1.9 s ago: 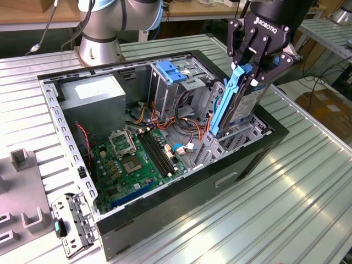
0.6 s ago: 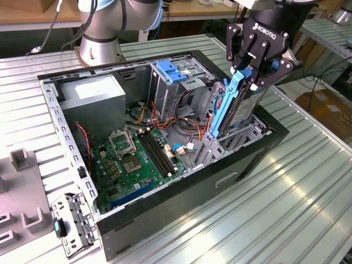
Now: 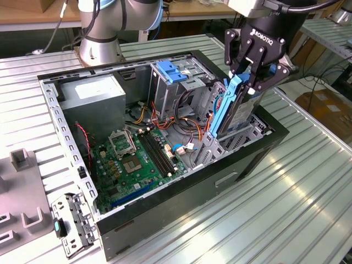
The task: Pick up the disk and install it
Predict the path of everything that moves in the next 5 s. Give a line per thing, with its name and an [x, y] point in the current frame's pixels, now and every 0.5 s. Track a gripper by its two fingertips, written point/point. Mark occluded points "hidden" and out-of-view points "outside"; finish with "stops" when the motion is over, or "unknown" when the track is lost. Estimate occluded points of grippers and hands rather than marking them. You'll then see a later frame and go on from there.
hard drive in blue caddy: [239, 106] [236, 111] [234, 116] [232, 120] [230, 123] [229, 125] [228, 128] [226, 131] [224, 134] [223, 137] [221, 140]
gripper: [233, 91]/[243, 100] [230, 96]/[240, 105] [228, 101]/[238, 110] [226, 106]/[235, 115] [224, 111]/[232, 119] [221, 116]/[230, 124] [221, 116]/[230, 124] [220, 118]/[228, 126] stops

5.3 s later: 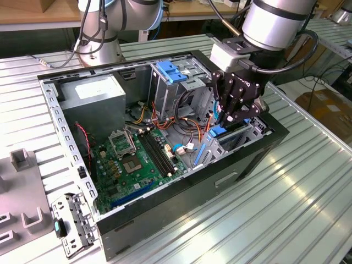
gripper: [222, 121]/[225, 125] [224, 123]/[224, 123] [224, 123]/[224, 123] [224, 123]/[224, 123] [224, 123]/[224, 123] [228, 121]/[228, 121] [230, 117]/[230, 118] [231, 116]/[231, 116] [234, 115]/[234, 115] [238, 112]/[238, 113] [243, 109]/[243, 110]

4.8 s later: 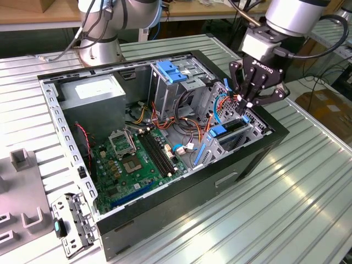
gripper: [241, 110]/[241, 111] [245, 107]/[245, 108] [247, 105]/[247, 105] [247, 103]/[247, 103] [247, 101]/[248, 101] [248, 100]/[248, 100] [248, 100]/[248, 100] [248, 100]/[249, 100] [251, 98]/[251, 99] [253, 96]/[253, 96] [254, 94]/[255, 94]

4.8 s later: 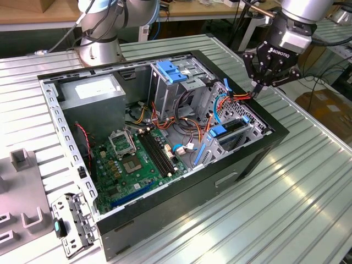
gripper: [254, 94]/[254, 94] [253, 93]/[256, 94] [252, 92]/[258, 94] [250, 92]/[260, 94] [248, 93]/[260, 95] [247, 93]/[258, 94] [246, 94]/[257, 95] [248, 94]/[255, 95] [253, 91]/[255, 91] [251, 91]/[254, 92] [249, 92]/[252, 93]

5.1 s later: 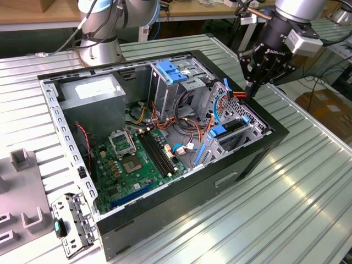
black power connector with coloured wires: [245, 95] [242, 96] [242, 96] [242, 96] [242, 97] [241, 97] [241, 97] [240, 97] stops
gripper: [249, 92]/[251, 93] [246, 93]/[249, 94] [246, 93]/[249, 94] [246, 93]/[249, 94] [246, 94]/[248, 94] [245, 94]/[247, 95] [244, 94]/[246, 95] [244, 95]/[246, 96] stops

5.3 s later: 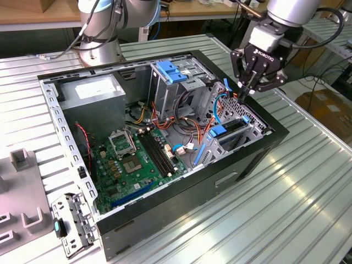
black power connector with coloured wires: [238, 98] [237, 98] [236, 99] [235, 100] [233, 102] [232, 105] [232, 106] [233, 108] [233, 111] [234, 113] [235, 115]
gripper: [241, 96]/[244, 97] [241, 96]/[243, 98] [239, 97]/[241, 99] [238, 98]/[240, 99] [236, 100]/[238, 101] [237, 103]/[239, 105] [237, 105]/[239, 107] [238, 107]/[240, 109] [238, 109]/[240, 111] [237, 112]/[239, 113] [239, 114]/[241, 116]

